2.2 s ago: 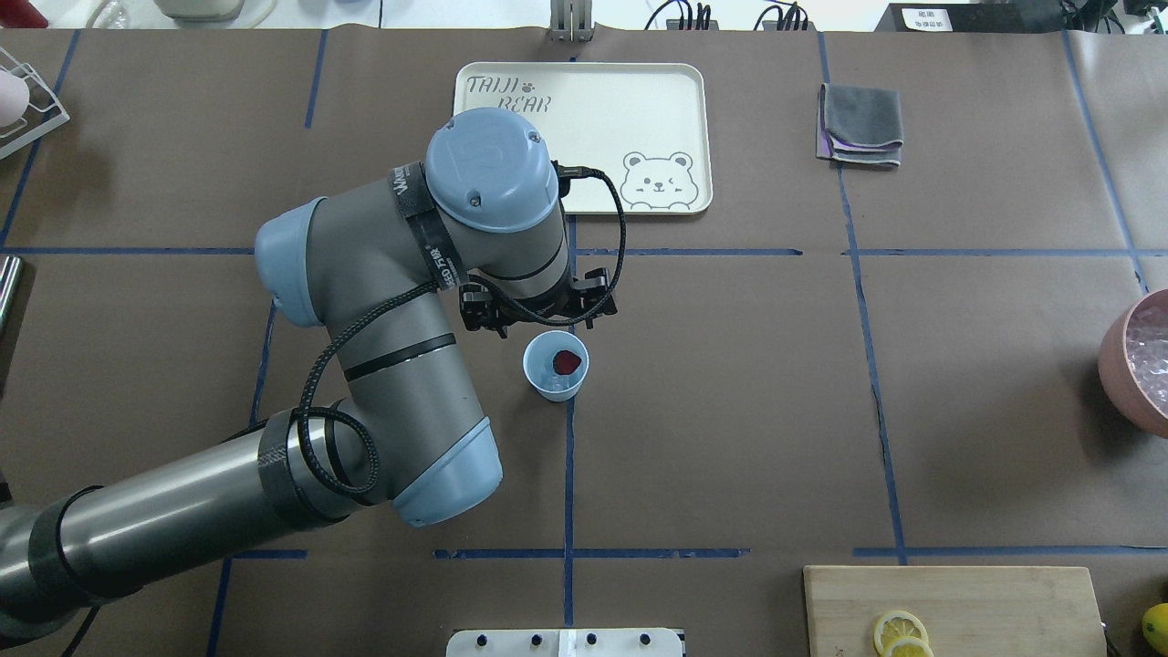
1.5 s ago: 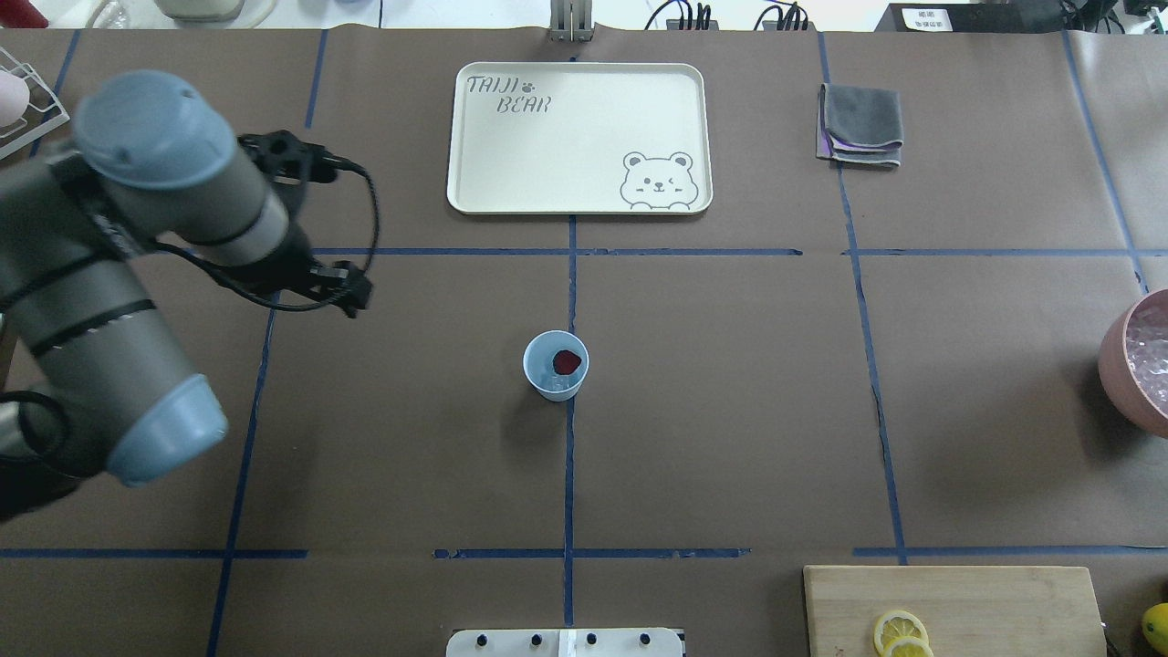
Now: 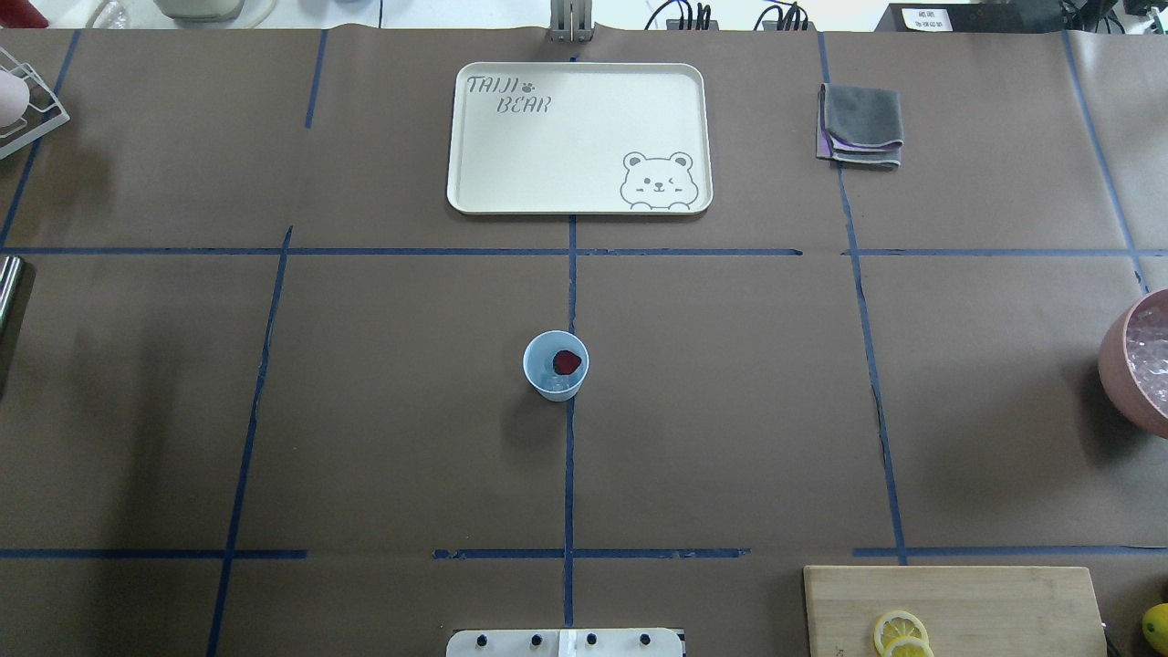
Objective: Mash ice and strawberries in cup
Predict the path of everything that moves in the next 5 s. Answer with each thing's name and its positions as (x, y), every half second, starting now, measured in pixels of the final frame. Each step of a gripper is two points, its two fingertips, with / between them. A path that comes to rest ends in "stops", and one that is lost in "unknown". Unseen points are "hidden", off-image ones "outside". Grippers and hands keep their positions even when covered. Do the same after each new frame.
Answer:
steel muddler with black tip: (0, 314) (0, 314) (0, 314) (0, 316) (4, 313) (11, 307) (59, 240) (137, 154) (246, 185) (364, 214) (482, 255)
robot's left gripper: outside outside/(17, 263) outside/(30, 275) outside/(42, 290) outside/(36, 293) (26, 275)/(44, 278) (90, 195)/(104, 203) (157, 104)/(169, 115) (230, 100)/(238, 117) (375, 168)/(381, 189) (483, 206)/(492, 229)

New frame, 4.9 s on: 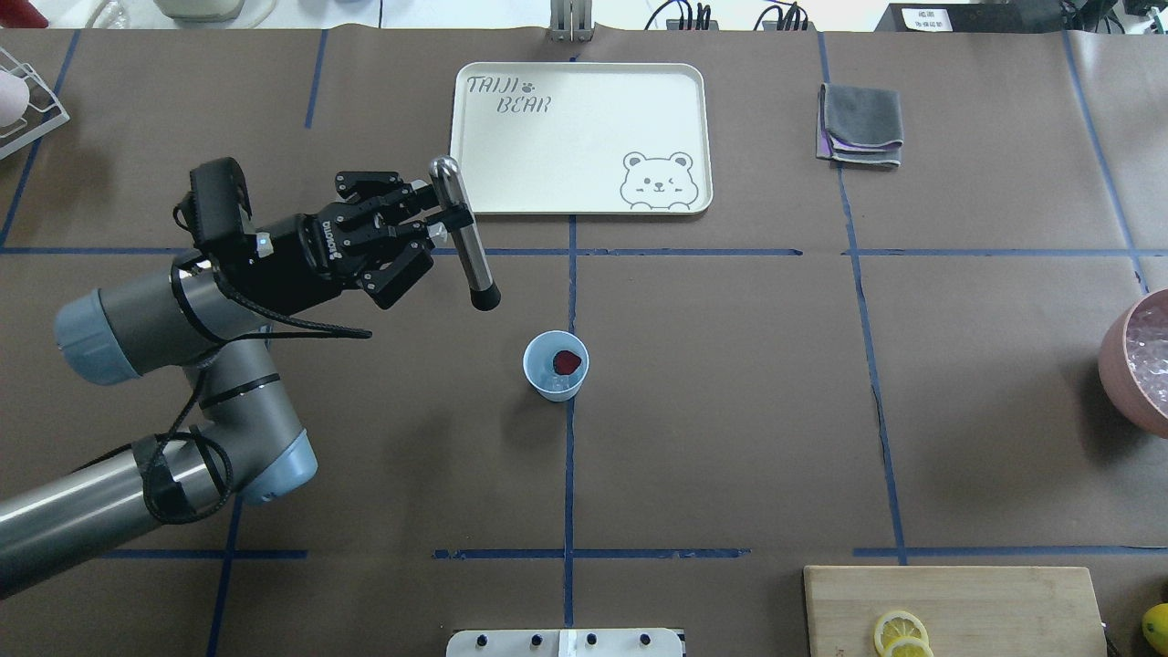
steel muddler with black tip: (465, 235) (518, 300) (542, 332) (557, 340) (574, 329) (573, 325) (568, 324) (567, 322) (582, 294) (592, 258) (488, 221)
robot's left gripper: (464, 189)/(472, 211) (522, 261)/(532, 284) (549, 301)/(560, 324) (575, 303)/(587, 326) (601, 289)/(613, 312) (588, 271)/(600, 293) (582, 282)/(594, 303) (582, 286)/(594, 307) (604, 258)/(617, 280) (616, 221)/(632, 244) (530, 185)/(545, 205)

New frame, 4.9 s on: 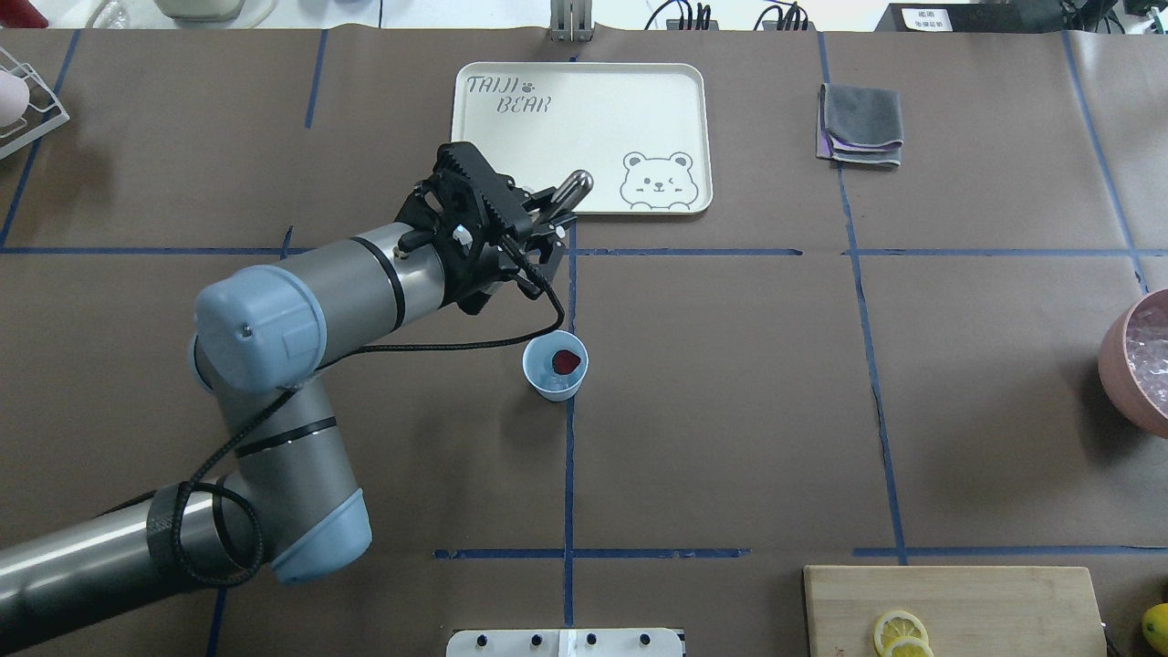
steel muddler with black tip: (527, 230) (365, 196) (172, 168) (48, 208) (2, 271) (0, 301) (0, 317) (2, 323) (5, 327) stops
robot's left gripper: (557, 198)/(573, 218) (414, 147)/(429, 167) (217, 128)/(237, 143) (63, 165)/(89, 172) (11, 240)/(35, 244) (0, 271)/(23, 274) outside/(19, 288) (8, 297)/(28, 299) (8, 302)/(45, 306) outside/(19, 305) outside

